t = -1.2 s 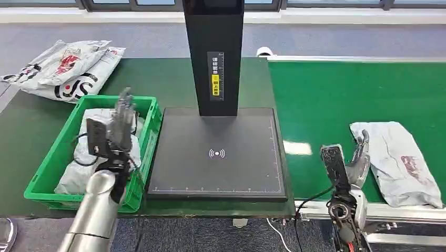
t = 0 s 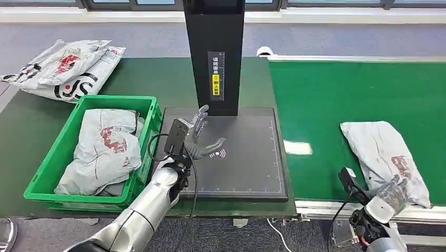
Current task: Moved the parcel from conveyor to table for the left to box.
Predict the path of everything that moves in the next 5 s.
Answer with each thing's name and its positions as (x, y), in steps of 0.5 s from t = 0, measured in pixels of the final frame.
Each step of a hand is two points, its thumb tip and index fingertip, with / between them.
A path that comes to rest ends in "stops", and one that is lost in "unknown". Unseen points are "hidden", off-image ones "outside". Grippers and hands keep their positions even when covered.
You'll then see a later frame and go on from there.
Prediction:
white plastic parcel with red print: (386, 164) (380, 166) (372, 160) (353, 128) (296, 93) (253, 116) (237, 130) (237, 136) (237, 142) (238, 151) (242, 157)
left robot hand: (224, 140)/(207, 106) (221, 141)/(204, 109) (216, 144)/(199, 112) (210, 143)/(187, 111) (200, 135)/(173, 104) (197, 130)/(169, 98) (198, 128)/(168, 95) (201, 128)/(170, 94) (204, 128)/(172, 93) (221, 156)/(210, 126) (236, 174)/(241, 154)
right robot hand: (374, 192)/(397, 176) (376, 196)/(393, 188) (374, 187)/(388, 179) (355, 152)/(371, 143) (316, 127)/(334, 118) (258, 159)/(270, 144) (247, 162)/(257, 144) (266, 147)/(278, 127) (286, 131)/(300, 110) (297, 118)/(312, 100) (296, 112)/(311, 97)

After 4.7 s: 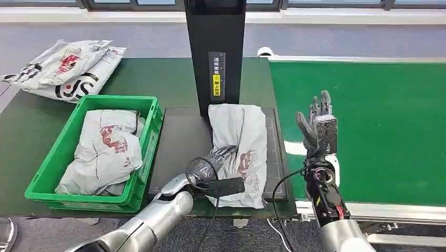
white plastic parcel with red print: (238, 155) (245, 159) (240, 156) (232, 146) (206, 128) (156, 103) (106, 78) (95, 86) (108, 111) stops
left robot hand: (231, 174)/(236, 148) (239, 175)/(245, 158) (232, 170)/(233, 157) (224, 160)/(224, 146) (200, 142)/(197, 128) (151, 122)/(140, 107) (101, 102)/(84, 85) (94, 109)/(77, 93) (112, 128)/(100, 112) (118, 119)/(106, 100) (124, 111)/(112, 89)
right robot hand: (299, 113)/(314, 97) (294, 111)/(309, 96) (294, 112)/(309, 97) (295, 113)/(310, 100) (298, 117)/(313, 104) (303, 125)/(320, 111) (309, 132)/(326, 118) (314, 136)/(331, 121) (317, 137)/(333, 121) (312, 134)/(328, 117) (307, 131)/(323, 112)

